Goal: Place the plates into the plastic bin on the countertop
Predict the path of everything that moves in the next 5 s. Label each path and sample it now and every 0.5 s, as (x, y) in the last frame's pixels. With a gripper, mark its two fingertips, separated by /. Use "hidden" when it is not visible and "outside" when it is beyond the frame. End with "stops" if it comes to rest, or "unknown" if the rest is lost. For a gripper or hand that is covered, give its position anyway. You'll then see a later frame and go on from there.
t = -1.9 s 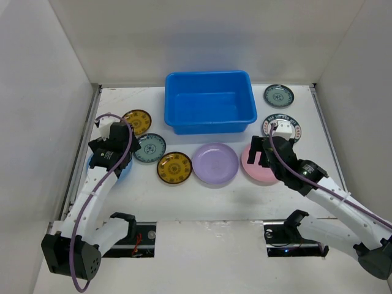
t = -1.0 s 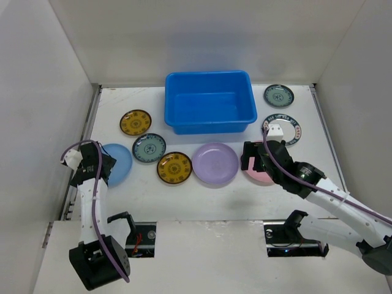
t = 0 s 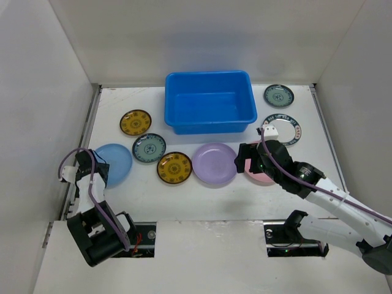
light blue plate: (110, 165) (110, 162) (106, 142) (122, 106) (173, 86) (206, 99) (208, 105) stops
robot's left gripper: (99, 194)/(103, 174) (97, 184)/(98, 176) (97, 172)/(97, 171) (98, 120)/(99, 119) (165, 89)/(166, 89) (188, 99)/(189, 99) (185, 104)/(201, 103) (162, 64)/(188, 61) (127, 127)/(152, 120) (105, 152)/(128, 139) (100, 157)/(122, 143)
robot's right gripper: (236, 160)/(257, 157) (235, 160)/(256, 158) (235, 160)/(256, 157) (238, 159)/(259, 157) (244, 154)/(266, 155) (244, 154)/(265, 156) (243, 158)/(264, 160) (234, 171)/(253, 174) (233, 176)/(242, 179) (231, 175)/(235, 177) (234, 173)/(234, 173)

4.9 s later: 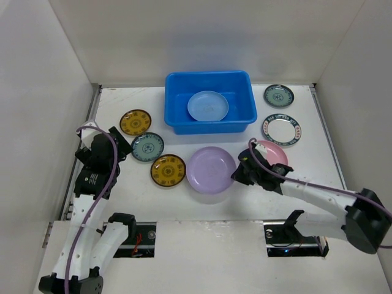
purple plate: (211, 170) (218, 114) (215, 98) (209, 103) (206, 105) stops
pink plate: (264, 161) (264, 161) (264, 161) (264, 161) (264, 161) (264, 161) (264, 161) (263, 159) (257, 158) (235, 152) (219, 120)
robot's left gripper: (100, 157)/(122, 143) (104, 157)/(126, 143) (113, 158)/(134, 146) (113, 162)/(134, 149) (116, 162)/(138, 151) (129, 156)/(151, 146) (136, 151)/(157, 142) (134, 150)/(156, 142) (130, 150)/(152, 140) (123, 149)/(144, 138) (120, 153)/(142, 141)
robot's right gripper: (233, 176)/(233, 176) (247, 122)/(247, 122) (235, 96)/(235, 96) (227, 103)/(233, 104) (245, 90)/(260, 95) (271, 160)/(284, 171) (277, 170)/(285, 182) (275, 170)/(279, 177) (276, 174)/(276, 174) (259, 160)/(259, 160) (240, 97)/(240, 97)

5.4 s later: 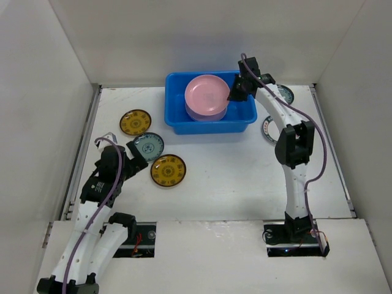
pink plate: (207, 95) (207, 103) stops
yellow patterned plate: (168, 170) (168, 170) (168, 170) (168, 170) (168, 170) (170, 169) (175, 165) (190, 141) (196, 98) (204, 98) (204, 102)
robot's left gripper: (123, 170)/(143, 159) (131, 178)/(150, 166) (145, 183)/(162, 171) (155, 183)/(165, 175) (156, 187)/(164, 179) (156, 184)/(160, 178) (162, 177)/(163, 176) (175, 146)/(176, 146) (181, 98)/(182, 98) (190, 96)/(191, 96) (188, 100)/(198, 98)
robot's right gripper: (229, 99)/(229, 99) (225, 101)/(230, 102) (229, 87)/(241, 92) (239, 115)/(252, 118) (246, 126)/(258, 129) (246, 134)/(258, 138) (246, 139)/(257, 142) (255, 138)/(265, 143) (268, 139)/(277, 148) (279, 140)/(287, 149) (280, 140)/(289, 150)

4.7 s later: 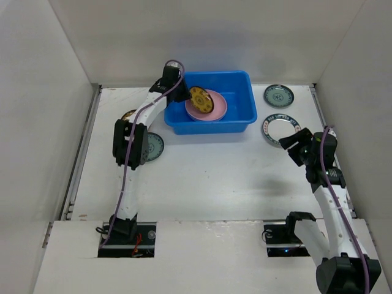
white plate with green lettered rim: (281, 129) (281, 129) (281, 129) (281, 129) (282, 129) (284, 127) (278, 83) (223, 92) (205, 99) (205, 101) (205, 102)
robot's left gripper: (190, 97)/(192, 97) (182, 93)/(200, 89) (141, 104)/(162, 95) (137, 151)/(156, 139) (130, 156)/(148, 142) (126, 158)/(143, 143) (126, 158)/(143, 144) (126, 164)/(143, 149) (128, 168)/(143, 152) (134, 172)/(147, 155) (135, 169)/(144, 151)
robot's right gripper: (281, 139)/(289, 149) (281, 142)/(289, 153) (275, 143)/(283, 154) (274, 146)/(279, 158) (285, 141)/(287, 151) (286, 140)/(286, 140) (294, 105)/(294, 105) (234, 91)/(234, 91) (215, 101)/(217, 102) (211, 106)/(221, 113) (223, 91)/(235, 99)

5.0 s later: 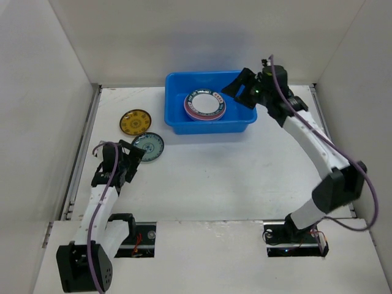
green plate with blue pattern: (147, 147) (147, 147) (147, 147) (152, 136) (168, 75) (205, 94) (209, 104) (212, 103) stops
robot's left gripper: (135, 169)/(144, 151) (134, 168)/(139, 153) (139, 160)/(140, 156) (140, 151)/(140, 150) (154, 85)/(155, 84) (193, 95)/(194, 94) (194, 99)/(197, 99) (180, 88)/(201, 88) (134, 116)/(157, 109) (120, 146)/(140, 133) (109, 148)/(130, 133)
robot's right gripper: (223, 91)/(235, 99) (251, 112)/(262, 119) (260, 123)/(270, 130) (260, 126)/(271, 134) (262, 125)/(272, 133) (274, 128)/(284, 137) (276, 135)/(287, 145) (287, 126)/(295, 139) (286, 113)/(291, 124) (283, 102)/(284, 111) (281, 99)/(281, 105)

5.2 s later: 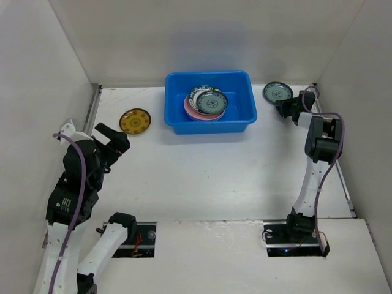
green plate with blue pattern: (278, 93) (278, 93) (279, 95) (280, 88) (257, 79) (213, 99) stops
yellow patterned plate: (135, 121) (135, 121) (135, 121) (135, 121) (135, 121) (135, 121) (135, 121) (135, 121) (135, 119) (140, 104) (143, 91)
robot's left gripper: (104, 150)/(125, 133) (97, 158)/(116, 139) (97, 159)/(115, 138) (103, 155)/(122, 136) (125, 152)/(144, 139) (130, 145)/(148, 132) (125, 149)/(141, 134) (127, 152)/(138, 136) (128, 139)/(134, 127) (133, 129)/(133, 127) (137, 96)/(137, 96)
robot's right gripper: (277, 102)/(278, 107) (278, 101)/(278, 106) (279, 104)/(279, 104) (281, 106)/(281, 106) (249, 81)/(249, 81) (220, 108)/(221, 108) (217, 100)/(226, 108) (234, 79)/(244, 88) (245, 128)/(255, 134) (266, 136)/(275, 143) (272, 143)/(281, 150)

